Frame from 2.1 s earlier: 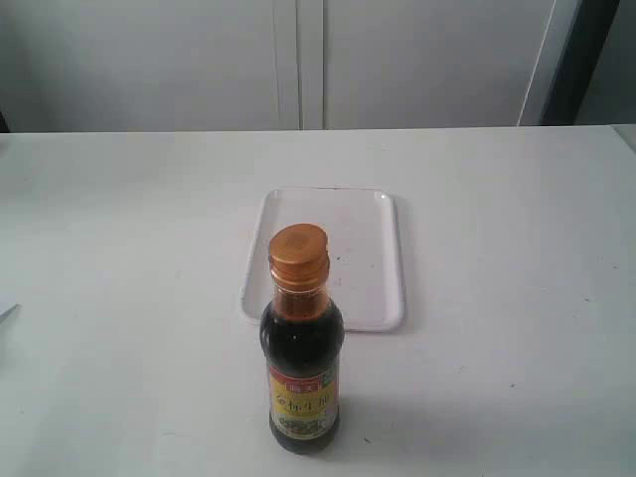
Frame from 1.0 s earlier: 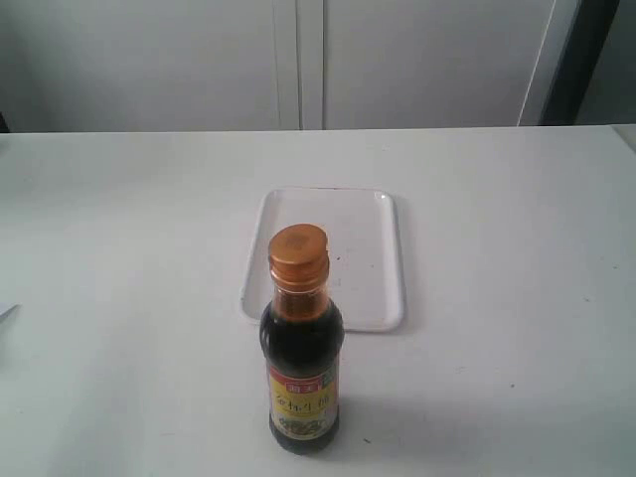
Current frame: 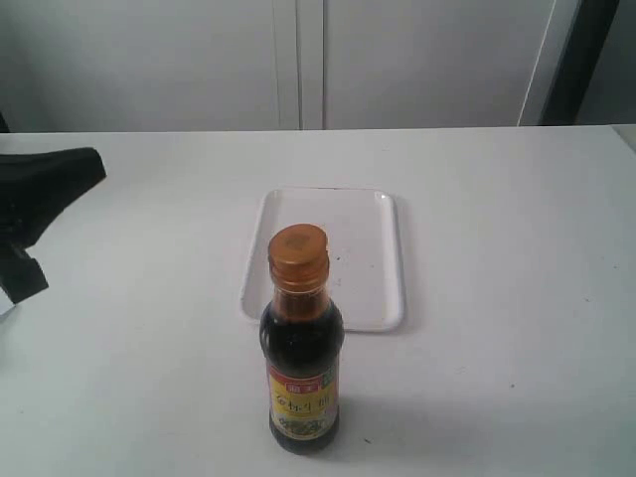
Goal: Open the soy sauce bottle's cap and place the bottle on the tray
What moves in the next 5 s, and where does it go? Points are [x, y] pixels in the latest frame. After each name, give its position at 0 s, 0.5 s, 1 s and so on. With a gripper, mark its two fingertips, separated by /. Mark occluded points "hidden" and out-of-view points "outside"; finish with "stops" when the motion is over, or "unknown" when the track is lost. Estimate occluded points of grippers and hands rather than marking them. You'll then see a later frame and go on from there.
soy sauce bottle with orange flip cap: [301, 342] [301, 342] [301, 342] [301, 342] [301, 342] [308, 342] [308, 337] [308, 336] [309, 336] [316, 334] [324, 332]
robot's left gripper: [105, 160]/[108, 162] [187, 236]/[188, 239] [203, 257]/[225, 319] [213, 259]/[240, 359] [241, 261]/[268, 374] [277, 296]/[307, 405] [293, 286]/[335, 380] [306, 286]/[349, 369] [332, 293]/[375, 375] [341, 312]/[368, 371] [345, 314]/[369, 379]

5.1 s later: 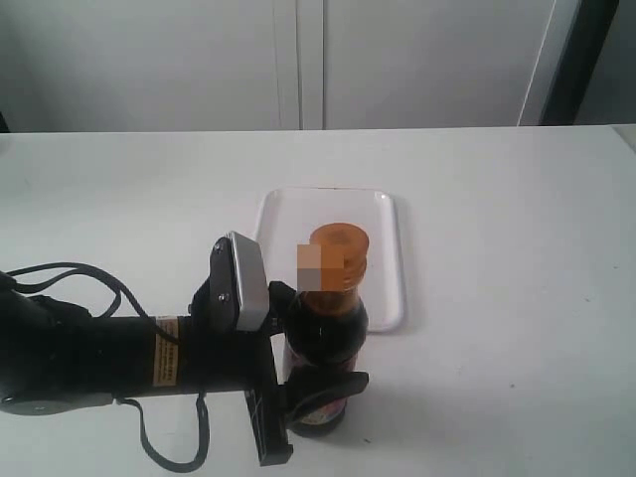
soy sauce bottle with orange flip cap: [326, 332] [324, 326] [324, 325] [324, 324] [324, 324] [324, 324] [324, 324] [324, 323] [323, 322] [322, 315] [320, 304]
robot's left gripper: [345, 315]/[369, 379] [343, 307]/[368, 372] [342, 305]/[367, 370] [342, 305]/[367, 370] [342, 305]/[367, 370] [342, 305]/[367, 370] [342, 305]/[367, 370] [342, 305]/[367, 370] [342, 305]/[367, 370] [328, 285]/[359, 340] [331, 284]/[365, 340]
robot's right gripper: outside outside outside outside outside [586, 68]/[586, 68] [515, 164]/[515, 164] [470, 240]/[470, 239] [463, 246]/[463, 246] [500, 232]/[500, 232] [444, 222]/[444, 222]

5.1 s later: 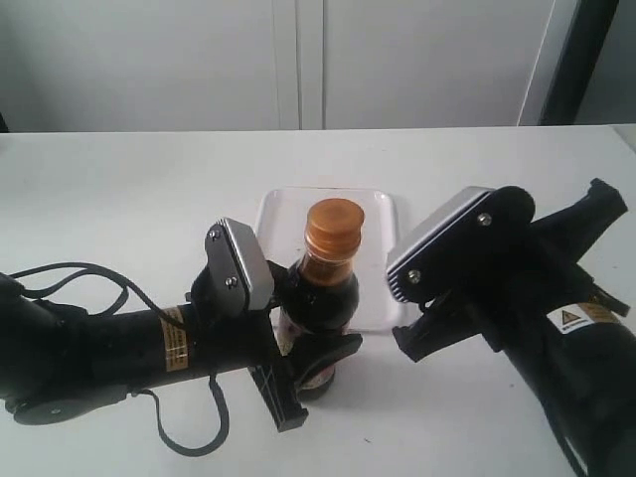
robot's right gripper: [443, 217]/[443, 217] [394, 232]/[395, 232] [383, 218]/[383, 218] [371, 213]/[371, 213] [376, 225]/[376, 225] [344, 195]/[344, 195] [313, 135]/[313, 135] [356, 96]/[356, 95] [422, 61]/[422, 61] [397, 173]/[397, 173] [546, 211]/[546, 211]

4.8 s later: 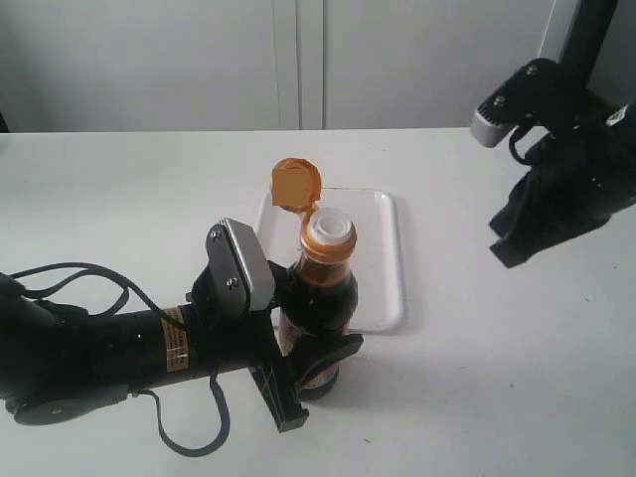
soy sauce bottle with orange flip cap: [320, 302] [320, 302] [319, 302] [293, 235] [295, 180] [312, 147] [317, 156] [322, 166] [322, 175] stops
robot's left gripper: [332, 285]/[365, 340] [332, 285]/[365, 341] [333, 287]/[366, 342] [313, 218]/[356, 264] [305, 155]/[355, 185] [318, 132]/[369, 157] [320, 140]/[369, 158] [317, 155]/[364, 171] [317, 170]/[363, 185] [308, 149]/[376, 176] [307, 134]/[377, 160]
robot's right gripper: [489, 233]/[489, 233] [588, 193]/[588, 193] [622, 137]/[622, 137] [618, 119]/[618, 119] [614, 118]/[614, 118] [612, 117]/[612, 117] [612, 115]/[612, 115] [612, 114]/[612, 114] stops

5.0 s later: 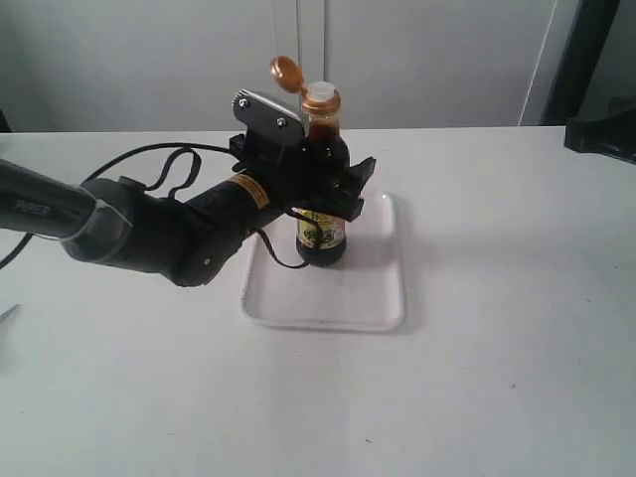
robot's left gripper: [307, 134]/[377, 160] [301, 79]/[379, 104] [291, 23]/[377, 46] outside/[364, 29] [271, 28]/[275, 30] [136, 77]/[140, 78] [16, 122]/[20, 124] outside outside outside outside
robot's right gripper: [613, 110]/[613, 110] [613, 110]/[613, 110] [613, 110]/[613, 110] [613, 110]/[613, 110] [612, 114]/[612, 114] [599, 156]/[599, 156] outside outside outside outside outside

